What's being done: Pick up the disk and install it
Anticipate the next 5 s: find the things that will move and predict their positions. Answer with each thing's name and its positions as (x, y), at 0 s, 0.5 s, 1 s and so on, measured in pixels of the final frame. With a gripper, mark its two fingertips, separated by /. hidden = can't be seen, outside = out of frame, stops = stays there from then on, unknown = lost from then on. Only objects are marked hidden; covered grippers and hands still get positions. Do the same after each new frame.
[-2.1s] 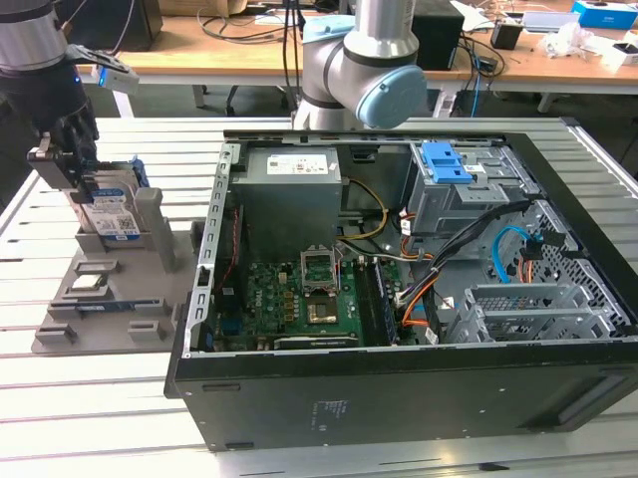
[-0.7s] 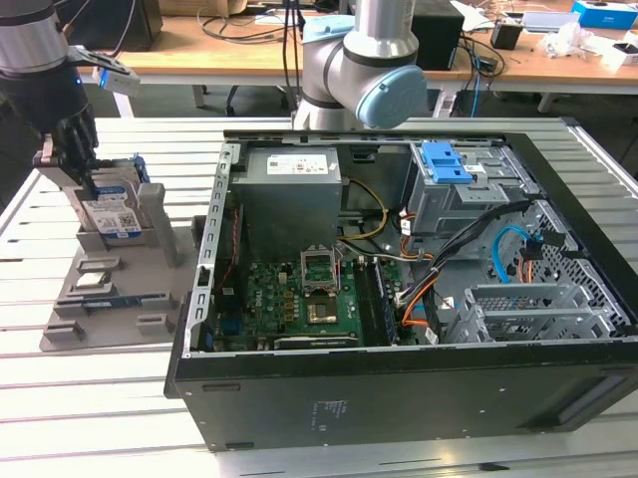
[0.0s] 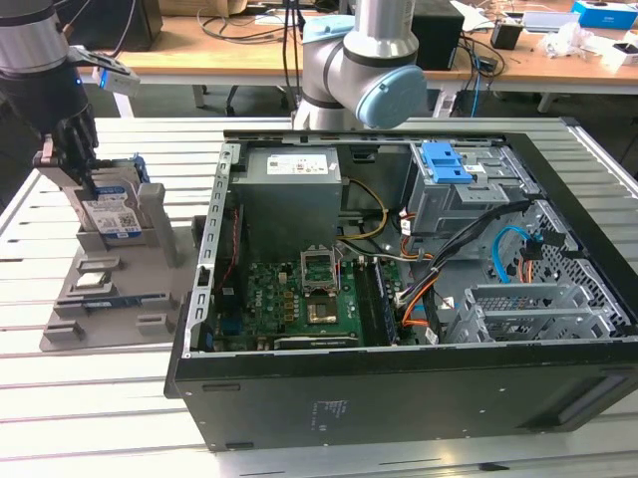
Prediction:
hard drive in blue caddy: (112, 202) (112, 202) (110, 198) (105, 189) (101, 179) (97, 169) (91, 156) (86, 142) (81, 129) (76, 115) (70, 102)
gripper: (95, 187)/(90, 201) (95, 187)/(90, 201) (95, 187)/(90, 201) (94, 186)/(89, 199) (91, 178)/(86, 191) (83, 159)/(77, 173) (69, 128)/(62, 141) (63, 116)/(56, 129) (59, 106)/(51, 119) (53, 93)/(45, 105) (47, 80)/(39, 93)

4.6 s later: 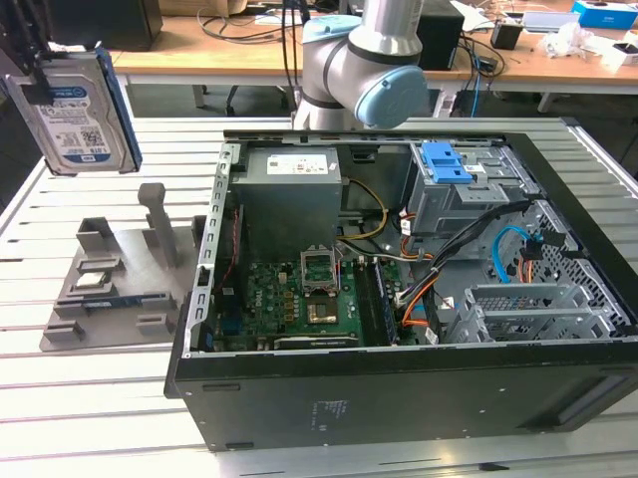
hard drive in blue caddy: (75, 113) (69, 99) (64, 85) (58, 68) (52, 51) (47, 38) (49, 35) (54, 35) (59, 35) (63, 35) (74, 35)
gripper: (52, 91)/(44, 103) (45, 77)/(37, 89) (39, 62)/(30, 74) (32, 47)/(22, 58) (21, 23)/(11, 34) (15, 9)/(4, 19) (14, 7)/(3, 17) (14, 7)/(3, 17) (22, 7)/(11, 17) (33, 7)/(23, 17) (50, 7)/(41, 17)

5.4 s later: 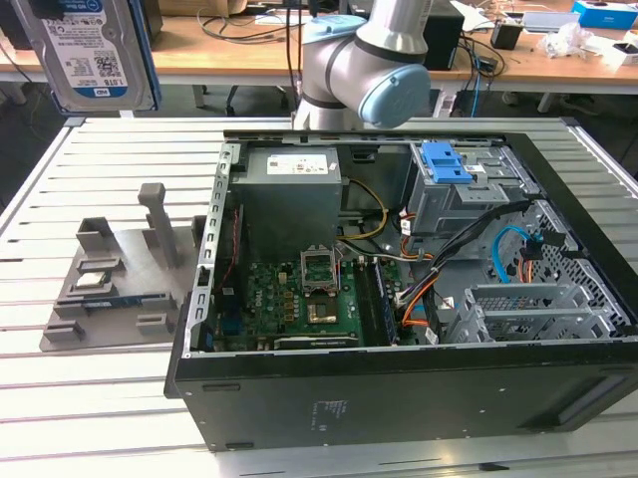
hard drive in blue caddy: (90, 35) (105, 35) (123, 35) (144, 35) (158, 35) (172, 35) (185, 35) (204, 35) (223, 35) (240, 36) (261, 36)
gripper: (64, 7)/(56, 17) (82, 8)/(75, 18) (100, 8)/(94, 18) (123, 8)/(117, 18) (138, 9)/(134, 19) (153, 9)/(148, 19) (168, 9)/(165, 19) (187, 9)/(185, 19) (208, 10)/(207, 20) (226, 10)/(226, 20) (252, 11)/(253, 21)

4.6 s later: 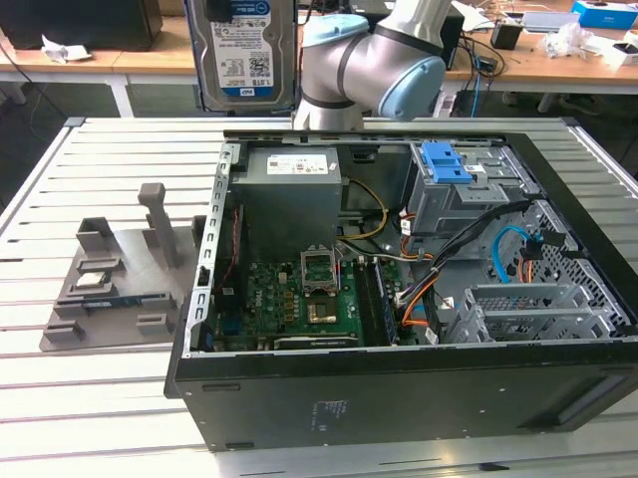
hard drive in blue caddy: (243, 36) (266, 36) (289, 36) (312, 37) (334, 37) (356, 37) (379, 38) (391, 38) (395, 39) (398, 45) (401, 52)
gripper: (230, 10)/(230, 20) (257, 11)/(258, 21) (279, 11)/(281, 21) (303, 12)/(306, 22) (322, 12)/(326, 22) (340, 13)/(344, 23) (367, 14)/(373, 23) (380, 14)/(386, 24) (380, 14)/(387, 24) (383, 18)/(389, 28) (386, 24)/(393, 35)

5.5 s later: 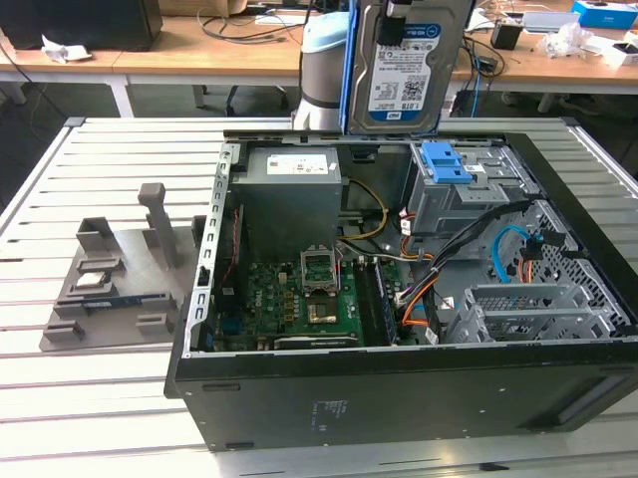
hard drive in blue caddy: (404, 59) (407, 64) (411, 69) (414, 75) (417, 81) (420, 87) (424, 93) (427, 99) (431, 106) (434, 112) (439, 120)
gripper: (389, 32)/(396, 43) (391, 38)/(399, 50) (394, 42)/(402, 55) (396, 47)/(404, 60) (399, 53)/(407, 66) (402, 59)/(411, 73) (404, 65)/(414, 79) (408, 72)/(417, 88) (411, 79)/(421, 95) (414, 87)/(425, 104) (418, 93)/(429, 111)

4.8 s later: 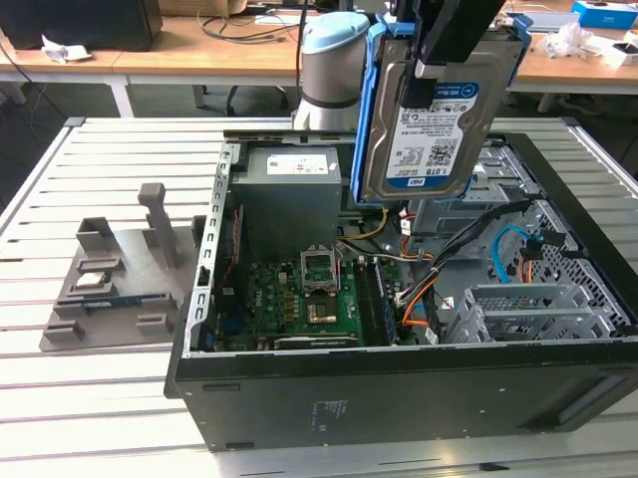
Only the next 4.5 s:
hard drive in blue caddy: (437, 116) (441, 123) (445, 129) (448, 135) (453, 144) (458, 153) (463, 163) (468, 172) (472, 172) (488, 171)
gripper: (416, 90)/(427, 107) (420, 97)/(431, 116) (422, 103)/(434, 122) (426, 110)/(438, 130) (430, 119)/(443, 141) (436, 132)/(449, 154) (441, 143)/(455, 167) (442, 143)/(456, 168) (443, 143)/(455, 168) (461, 143)/(473, 168)

